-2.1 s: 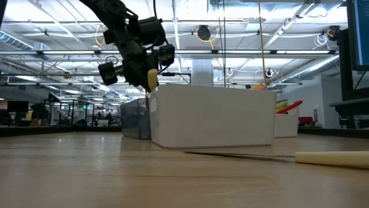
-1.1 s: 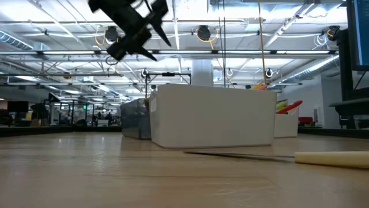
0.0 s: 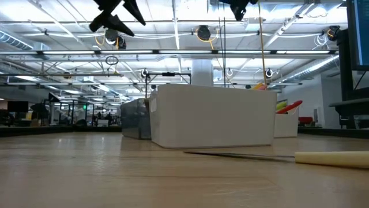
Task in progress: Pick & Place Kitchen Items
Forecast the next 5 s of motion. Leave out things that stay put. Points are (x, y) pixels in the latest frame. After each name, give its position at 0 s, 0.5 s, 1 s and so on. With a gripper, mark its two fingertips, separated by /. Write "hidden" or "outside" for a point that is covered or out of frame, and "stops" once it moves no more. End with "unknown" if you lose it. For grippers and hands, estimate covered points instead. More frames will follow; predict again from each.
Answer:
robot's left gripper: (134, 36)/(145, 25) (156, 60)/(164, 52) (154, 98)/(163, 89) (166, 92)/(174, 83) (182, 95)/(190, 92) (180, 118)/(186, 116) (177, 130)/(181, 131) (179, 133)/(180, 133) (178, 131)/(178, 133) (183, 127)/(183, 128) (190, 94)/(190, 95)
robot's right gripper: outside (218, 2)/(218, 2) (218, 10)/(218, 10) (218, 12)/(218, 12) (219, 14)/(219, 14) (221, 16)/(220, 16) (221, 16)/(221, 16) (221, 17)/(221, 17) (223, 19)/(223, 19) stops

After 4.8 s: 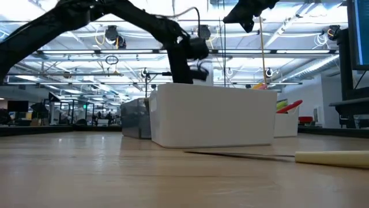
knife with cream handle: hidden (186, 65) (183, 35) (181, 23) (179, 43) (179, 63) (186, 67) (184, 79) (176, 88) hidden hidden
robot's left gripper: (188, 109)/(188, 110) (194, 61)/(195, 61) (193, 28)/(195, 27) (194, 14)/(195, 14) (194, 23)/(194, 23) (190, 59)/(188, 59) (199, 59)/(197, 59) (193, 77)/(191, 77) (183, 87)/(181, 87) (177, 89)/(174, 89) (173, 93)/(166, 90)
robot's right gripper: (224, 20)/(224, 21) (224, 22)/(224, 22) (219, 16)/(219, 18) (220, 14)/(218, 20) (228, 23)/(226, 30) (238, 38)/(237, 44) stops

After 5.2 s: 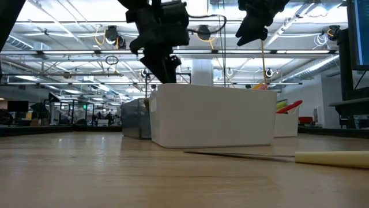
knife with cream handle: (300, 158) (300, 158) (300, 158) (300, 158) (300, 158) (300, 158) (300, 158) (307, 157) (306, 126) (236, 2) hidden
robot's left gripper: (174, 90)/(166, 87) (167, 55)/(168, 45) (157, 37)/(160, 21) (158, 9)/outside (124, 3)/outside (87, 7)/outside (82, 4)/outside (81, 7)/outside stops
robot's right gripper: (236, 36)/(238, 45) (243, 27)/(240, 38) outside/(269, 10) outside outside/(316, 9) outside/(338, 106) outside/(367, 171) outside outside outside outside

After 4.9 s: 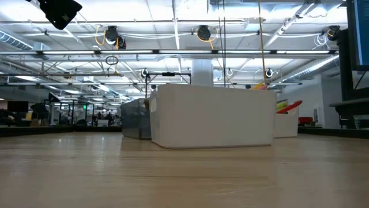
knife with cream handle: hidden (175, 14) (177, 35) (170, 59) (157, 81) (144, 103) (142, 107) stops
robot's left gripper: (81, 6)/outside (81, 6)/outside (83, 7)/outside (83, 7)/outside (83, 7)/outside (83, 8)/outside (88, 15)/outside outside (63, 14)/outside (69, 27)/(42, 1) (81, 34)/(64, 15)
robot's right gripper: outside outside (180, 23)/(182, 27) (172, 54)/(175, 57) (167, 56)/(171, 62) (164, 47)/(167, 54) (166, 18)/(166, 19) (208, 1)/(208, 1) outside (254, 9)/(254, 10) (290, 22)/(290, 22)

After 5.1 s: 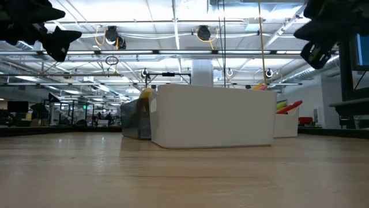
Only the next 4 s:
robot's left gripper: (81, 34)/(64, 15) (85, 42)/(70, 26) (91, 53)/(76, 37) (95, 61)/(85, 48) stops
robot's right gripper: (294, 29)/(294, 30) (306, 66)/(306, 66) (293, 66)/(293, 66) (293, 66)/(293, 66) (294, 70)/(294, 70) stops

